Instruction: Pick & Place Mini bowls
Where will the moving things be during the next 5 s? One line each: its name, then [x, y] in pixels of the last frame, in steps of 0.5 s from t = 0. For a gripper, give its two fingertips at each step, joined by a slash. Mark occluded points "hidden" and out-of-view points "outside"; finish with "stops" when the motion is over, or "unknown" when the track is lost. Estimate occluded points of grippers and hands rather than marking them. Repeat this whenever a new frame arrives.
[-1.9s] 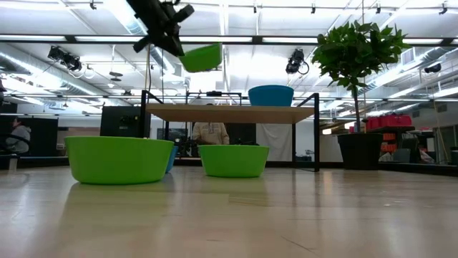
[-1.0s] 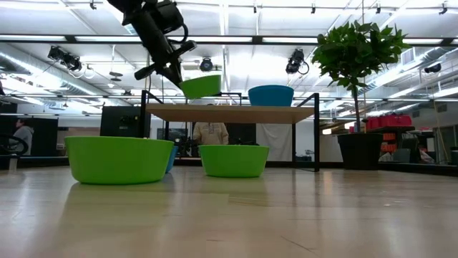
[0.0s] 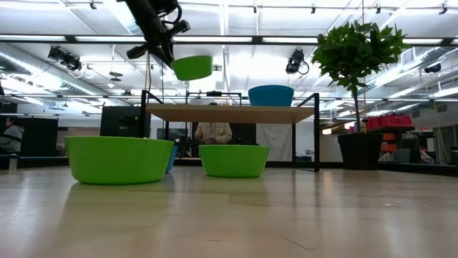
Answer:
green mini bowl: [192, 68] [195, 72] [200, 90] [198, 97] stops
robot's left gripper: [176, 70]/[176, 70] [178, 74]/[179, 74] [184, 91]/[184, 91] [182, 98]/[182, 98] [179, 99]/[179, 99] [179, 99]/[180, 98] [180, 98]/[185, 96] [182, 94]/[186, 91] [187, 61]/[190, 59] [203, 39]/[206, 36] [203, 16]/[205, 10]

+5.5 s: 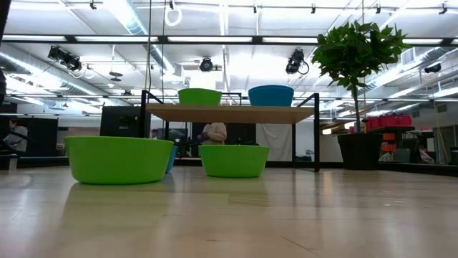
robot's left gripper: outside outside outside outside [183, 9]/[182, 3] [134, 47]/[130, 41] [102, 86]/[96, 83] [116, 104]/[101, 99] [122, 116]/[105, 114] [134, 120]/[116, 119] [132, 136]/[111, 135]

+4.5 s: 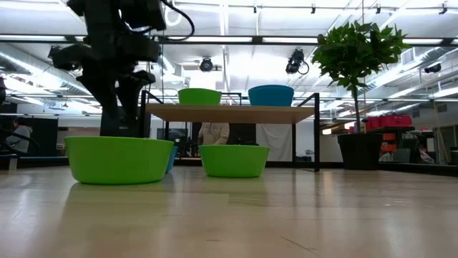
blue mini bowl: [146, 159] [146, 159] [146, 159] [146, 159] [146, 159] [146, 158] [145, 154] [144, 150] [158, 118] [182, 66] [200, 31]
robot's left gripper: [134, 120]/[116, 119] [132, 136]/[111, 135] [132, 142]/[109, 142] [131, 155]/[109, 155] [125, 155]/[113, 155] [122, 155]/[115, 155] [118, 155]/[116, 155] [121, 147]/[120, 146] [136, 114]/[135, 114] [169, 50]/[169, 50] [191, 25]/[191, 25]

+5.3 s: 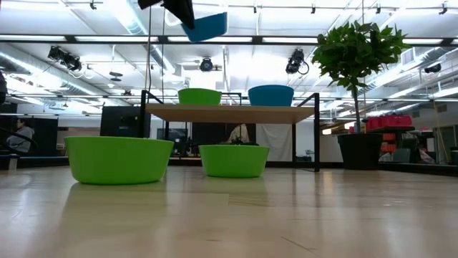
blue mini bowl: [205, 27] [218, 12] [228, 36] [236, 27] [244, 17] [246, 16] [248, 14] [249, 13] stops
robot's left gripper: [194, 28]/[194, 28] [211, 19]/[211, 19] [216, 43]/[216, 43] [227, 41]/[227, 42] [235, 28]/[235, 28] [237, 24]/[237, 24] [239, 22]/[239, 23] [240, 22]/[240, 22] stops
robot's right gripper: outside outside outside outside outside outside outside outside outside/[270, 1] outside outside

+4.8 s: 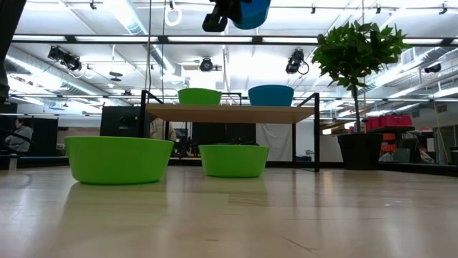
blue mini bowl: [250, 12] [250, 9] [251, 6] [257, 14] [263, 23] [264, 34] [262, 50] [264, 63] [270, 67] [271, 72] [272, 80]
robot's left gripper: [241, 20]/[240, 21] [247, 17]/[246, 22] [246, 9]/[243, 21] outside/[245, 2] outside outside outside outside stops
robot's right gripper: outside outside outside [271, 3]/[271, 3] [278, 15]/[278, 15] [280, 28]/[280, 28] [275, 51]/[275, 51] [280, 63]/[280, 63] [284, 64]/[284, 64] [284, 74]/[284, 74] [286, 78]/[286, 78]

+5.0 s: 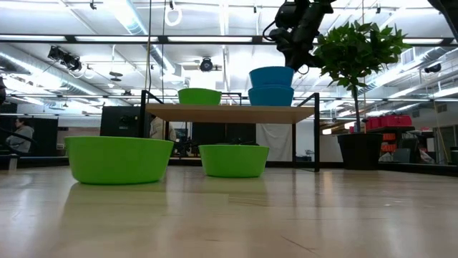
blue mini bowl: [272, 80] [272, 80] [272, 80] [271, 81] [270, 84] [270, 89] [270, 93] stops
robot's right gripper: [286, 78]/[286, 78] [286, 79]/[286, 79] [285, 78]/[286, 78] [284, 78]/[284, 78] [283, 82]/[283, 82] [282, 83]/[282, 84] [280, 83]/[284, 85] [283, 60]/[286, 64] [289, 12]/[291, 18] outside outside

